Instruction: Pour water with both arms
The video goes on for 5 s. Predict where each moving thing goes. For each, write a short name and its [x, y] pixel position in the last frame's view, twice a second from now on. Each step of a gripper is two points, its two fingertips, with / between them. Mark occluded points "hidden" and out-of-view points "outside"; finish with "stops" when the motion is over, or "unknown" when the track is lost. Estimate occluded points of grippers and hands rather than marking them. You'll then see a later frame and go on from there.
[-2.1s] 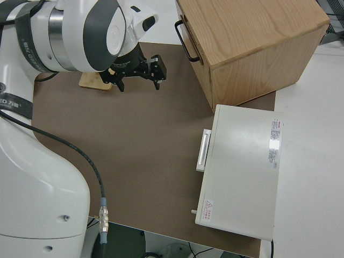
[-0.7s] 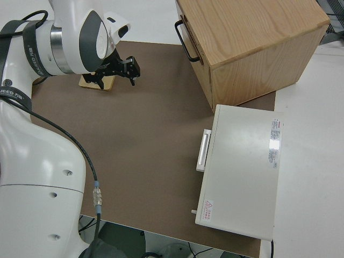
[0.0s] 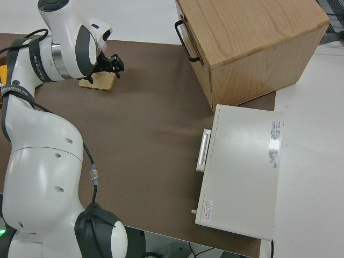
robot's right gripper: [116, 74]/[92, 79] [114, 64]/[91, 69] [112, 58]/[91, 64] [109, 50]/[92, 54] [104, 51]/[100, 52] [104, 51]/[103, 51] [103, 49]/[102, 49] [106, 48]/[105, 48] [113, 44]/[111, 44] [124, 43]/[122, 44] [133, 44]/[132, 45]

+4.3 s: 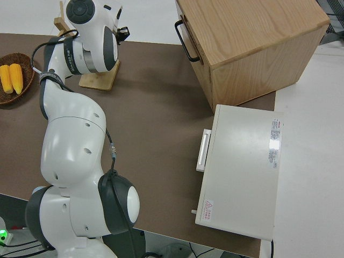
pink mug: hidden hidden [126, 59] [112, 73] [97, 89] [80, 105] [51, 111] [45, 115] stops
robot's right gripper: [119, 43]/[118, 44] [132, 44]/[131, 44] [135, 53]/[133, 54] [140, 79]/[138, 79] [120, 98]/[119, 99] [86, 109]/[85, 109] [61, 117]/[60, 117] [52, 120]/[51, 119] [46, 125]/[45, 125] [48, 126]/[40, 121] [49, 118]/[31, 107]

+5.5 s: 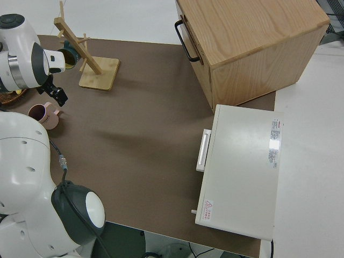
white and clear water bottle: hidden hidden hidden [9, 120] [11, 121] [13, 122] [14, 123] [15, 124] hidden hidden hidden
robot's left gripper: outside [4, 110]/outside [12, 120]/[1, 117] [14, 125]/[3, 122] [17, 127]/[6, 125] [20, 127]/[9, 125] [21, 130]/[10, 127] [22, 132]/[11, 129] stops
robot's right gripper: [68, 102]/[49, 91] [107, 88]/[84, 81] [141, 80]/[117, 73] [162, 76]/[136, 71] [167, 79]/[140, 75] [171, 83]/[144, 81] [176, 82]/[149, 81] [175, 81]/[148, 80] [171, 71]/[143, 70] [165, 63]/[136, 62] [161, 63]/[131, 62]

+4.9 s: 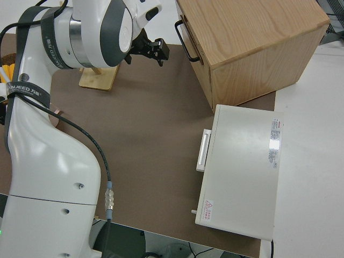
white and clear water bottle: hidden hidden hidden [14, 110] [13, 111] [6, 107] [0, 104] hidden hidden hidden hidden
robot's left gripper: [21, 133]/[10, 130] [20, 133]/[9, 129] [20, 132]/[8, 128] [18, 128]/[7, 125] [20, 128]/[8, 125] [14, 121]/[2, 119] outside outside outside outside outside

